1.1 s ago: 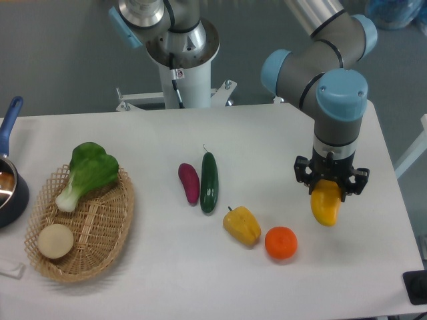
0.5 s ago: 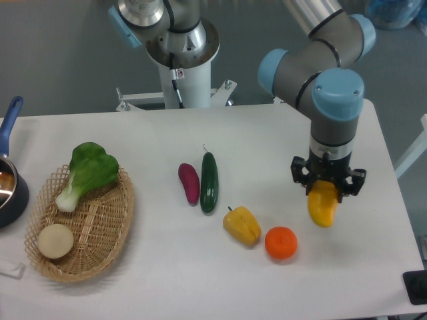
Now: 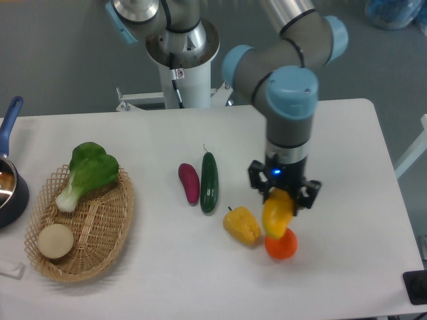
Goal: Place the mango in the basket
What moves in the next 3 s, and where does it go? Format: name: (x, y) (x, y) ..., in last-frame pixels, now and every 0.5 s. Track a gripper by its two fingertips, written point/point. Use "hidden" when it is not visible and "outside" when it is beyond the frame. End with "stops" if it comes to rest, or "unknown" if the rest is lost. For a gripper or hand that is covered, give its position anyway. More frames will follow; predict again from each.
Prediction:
yellow mango: (278, 212) (195, 222) (132, 228) (85, 237) (90, 248) stops
gripper: (281, 208)/(275, 206) (203, 226)/(196, 222) (125, 221)/(115, 216) (95, 239)/(78, 228) (100, 263)/(69, 245) (142, 248)/(103, 236) (234, 222)/(196, 213)

